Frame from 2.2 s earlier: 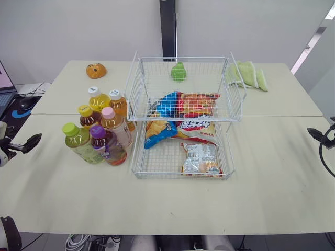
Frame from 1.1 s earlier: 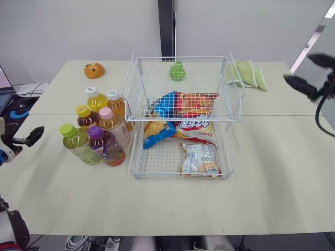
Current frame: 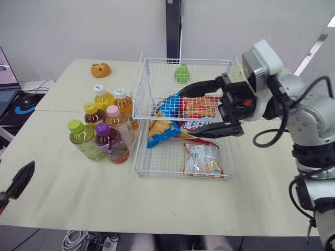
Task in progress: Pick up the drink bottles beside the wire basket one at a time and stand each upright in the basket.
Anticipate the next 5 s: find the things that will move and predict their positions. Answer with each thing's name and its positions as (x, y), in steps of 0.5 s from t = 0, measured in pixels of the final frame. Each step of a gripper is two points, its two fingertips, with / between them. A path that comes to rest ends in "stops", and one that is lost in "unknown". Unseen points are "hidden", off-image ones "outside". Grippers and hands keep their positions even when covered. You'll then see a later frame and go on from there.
green tea bottle with green cap: (87, 142) (94, 138) (92, 139) (90, 140) (48, 122) (41, 58) (130, 25) (202, 39) (230, 57) (229, 60) (224, 60)
brown iced tea bottle with yellow cap: (100, 123) (107, 121) (105, 121) (103, 122) (103, 121) (108, 119) (107, 118) (105, 119) (105, 119) (105, 119) hidden
yellow drink bottle with white cap: (107, 106) (114, 104) (113, 104) (111, 104) (111, 103) (116, 101) (116, 101) (113, 101) (113, 101) (113, 101) hidden
iced tea bottle with purple cap: (113, 144) (118, 142) (116, 142) (115, 143) (115, 143) (119, 141) (119, 141) hidden hidden hidden (114, 142)
peach tea bottle with pink cap: (120, 127) (126, 124) (125, 125) (124, 126) (124, 125) (128, 123) (128, 123) hidden hidden hidden hidden
amber tea bottle with white cap: (126, 110) (132, 108) (131, 109) (129, 109) (130, 108) (135, 107) (134, 106) hidden hidden (131, 107) (129, 107)
left gripper: (0, 160)/(35, 160) (36, 133)/(67, 136) (68, 118)/(92, 123) (81, 114)/(96, 118) (36, 85)/(45, 89) outside (191, 0)/(202, 0) (216, 9)/(226, 12) (249, 20)/(261, 30) (228, 11)/(246, 21) (136, 22)/(158, 25)
right gripper: (187, 133)/(177, 94) (182, 127)/(173, 91) (188, 123)/(186, 86) (190, 121)/(191, 83) (187, 116)/(188, 79) (191, 106)/(196, 71) (218, 102)/(235, 70) (229, 110)/(255, 81) (224, 122)/(252, 94) (219, 129)/(244, 100) (205, 133)/(221, 100)

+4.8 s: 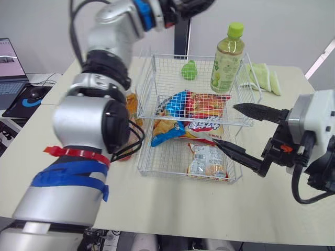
green tea bottle with green cap: (227, 60) (219, 59) (229, 63) (228, 63) (226, 62) (226, 62) (223, 61) (228, 61) (231, 60) stops
brown iced tea bottle with yellow cap: hidden (99, 122) (109, 118) (108, 118) (106, 119) (102, 119) (84, 119) (56, 84) (98, 43) (161, 30) (177, 40)
yellow drink bottle with white cap: hidden (106, 104) (117, 102) (116, 102) (113, 102) (113, 102) (110, 102) (113, 101) (114, 100) (113, 100) hidden
peach tea bottle with pink cap: hidden (120, 125) (128, 122) (127, 123) (126, 123) (125, 123) (123, 124) (125, 123) stops
left gripper: (196, 0)/(216, 0) (46, 56)/(71, 63) (30, 124)/(57, 125) (56, 109)/(83, 111) (86, 97)/(109, 102) (89, 95)/(108, 100) (77, 95)/(90, 98) (48, 45)/(58, 51) (97, 6)/(108, 10) (166, 0)/(177, 3) (175, 1)/(189, 9)
right gripper: (212, 139)/(233, 107) (195, 124)/(203, 90) (189, 125)/(193, 91) (187, 124)/(191, 89) (190, 121)/(197, 87) (192, 120)/(200, 86) (192, 119)/(200, 85) (190, 116)/(199, 83) (198, 111)/(212, 79) (208, 108)/(227, 77) (212, 110)/(233, 79)

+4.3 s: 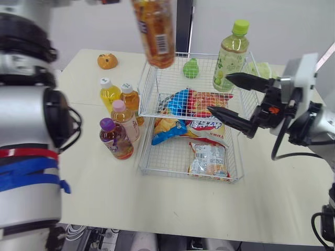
brown iced tea bottle with yellow cap: (154, 26) (170, 36) (186, 46) (202, 56) (202, 57) (203, 59) (204, 61) (202, 60) (202, 60) (205, 59) (207, 59)
yellow drink bottle with white cap: (113, 100) hidden hidden hidden hidden (114, 101) (117, 101) (114, 101) (111, 98) (96, 80) (82, 62)
left gripper: (162, 0)/(173, 0) (171, 1)/(184, 7) (180, 2)/(196, 13) (189, 3)/(208, 20) (78, 65)/(103, 72) (17, 110)/(47, 111) (42, 113)/(71, 113) (79, 84)/(103, 89) (93, 72)/(114, 78) (83, 50)/(100, 56) (72, 28)/(86, 34)
right gripper: (207, 108)/(225, 76) (210, 109)/(230, 78) (214, 111)/(236, 81) (218, 112)/(242, 83) (194, 113)/(208, 81) (179, 115)/(185, 81) (179, 118)/(184, 84) (187, 116)/(198, 83) (190, 112)/(204, 80) (189, 109)/(203, 77) (189, 105)/(202, 74)

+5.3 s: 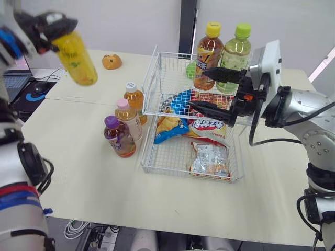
green tea bottle with green cap: (234, 60) (231, 59) (228, 58) (229, 58) (224, 58) (220, 58) (228, 63) (226, 63) (225, 62) (226, 62) (228, 62)
brown iced tea bottle with yellow cap: (208, 58) (205, 57) (202, 56) (203, 56) (198, 57) (195, 57) (202, 62) (201, 61) (200, 61) (200, 61) (203, 60)
yellow drink bottle with white cap: (73, 51) (123, 41) (174, 31) (177, 52) (173, 54) (169, 55) (178, 59) (176, 58) (175, 58) (176, 57) (178, 57)
iced tea bottle with purple cap: (120, 138) (118, 139) (116, 140) (116, 140) (114, 140) (111, 142) (119, 138) (117, 140) (116, 140) (110, 132) (76, 91)
peach tea bottle with pink cap: (129, 121) (127, 121) (125, 122) (125, 122) (122, 122) (120, 123) (128, 122) stops
amber tea bottle with white cap: (136, 105) (133, 105) (130, 105) (131, 105) (128, 106) (125, 107) (134, 106) stops
left gripper: (66, 15)/(78, 21) (123, 8)/(135, 10) (181, 0)/(191, 0) (187, 16)/(194, 24) (154, 0)/(173, 16) (47, 93)/(72, 101) (43, 144)/(74, 152) (86, 123)/(112, 133) (107, 115)/(127, 123) (104, 104)/(115, 109) (68, 46)/(78, 54)
right gripper: (188, 103)/(202, 72) (193, 100)/(210, 71) (197, 98)/(218, 71) (200, 101)/(221, 72) (198, 103)/(219, 74) (174, 111)/(184, 78) (160, 126)/(161, 92) (162, 127)/(165, 93) (169, 123)/(175, 90) (170, 121)/(178, 88) (169, 111)/(178, 79)

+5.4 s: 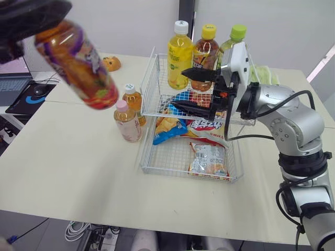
green tea bottle with green cap: (230, 61) (231, 59) (229, 59) (228, 59) (225, 59) (224, 60) (226, 62) (224, 62) (224, 62) (224, 62) (227, 61)
brown iced tea bottle with yellow cap: (205, 60) (205, 57) (202, 57) (202, 57) (199, 58) (198, 60) (201, 61) (198, 61) (198, 61) (199, 60) (201, 59)
iced tea bottle with purple cap: (72, 56) (159, 53) (214, 71) (228, 77) (226, 78) (225, 78) (226, 79) (225, 78) (225, 78) (225, 78) (227, 78)
peach tea bottle with pink cap: (128, 122) (127, 121) (126, 122) hidden hidden (124, 123) (126, 123) (124, 123) (123, 123) (119, 114) (101, 69)
left gripper: (63, 0)/(72, 5) (164, 6)/(173, 9) (236, 34)/(239, 46) (252, 42)/(258, 62) (177, 40)/(191, 58) (116, 61)/(137, 75) (76, 115)/(101, 123) (93, 111)/(118, 119) (113, 101)/(133, 108) (113, 88)/(123, 92) (98, 25)/(106, 32)
right gripper: (171, 103)/(181, 73) (220, 101)/(240, 72) (240, 106)/(267, 79) (241, 108)/(270, 82) (214, 115)/(234, 85) (195, 120)/(208, 87) (187, 122)/(195, 88) (186, 124)/(193, 88) (191, 125)/(203, 86) (189, 121)/(202, 85) (189, 117)/(202, 83)

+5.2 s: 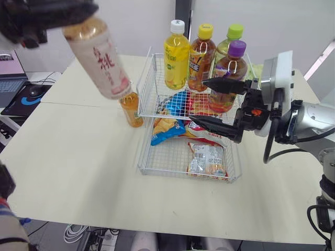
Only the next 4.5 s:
green tea bottle with green cap: (228, 61) (225, 59) (225, 59) (224, 59) (221, 59) (225, 62) stops
yellow drink bottle with white cap: (176, 56) (173, 55) (173, 54) (172, 55) (170, 55) (175, 58) stops
peach tea bottle with pink cap: (94, 51) (174, 51) (196, 72) (195, 73) (193, 74) (197, 75) stops
left gripper: (92, 0)/(99, 7) (184, 2)/(189, 10) (208, 38)/(213, 48) (184, 25)/(194, 45) (81, 36)/(104, 49) (64, 119)/(90, 123) (85, 108)/(110, 112) (113, 88)/(134, 94) (120, 86)/(134, 90) (121, 85)/(135, 91)
right gripper: (188, 116)/(202, 82) (204, 111)/(225, 81) (211, 116)/(237, 86) (207, 119)/(231, 86) (195, 122)/(210, 86) (186, 118)/(196, 82) (190, 114)/(201, 79) (198, 113)/(213, 78) (198, 115)/(215, 80) (198, 116)/(215, 80)

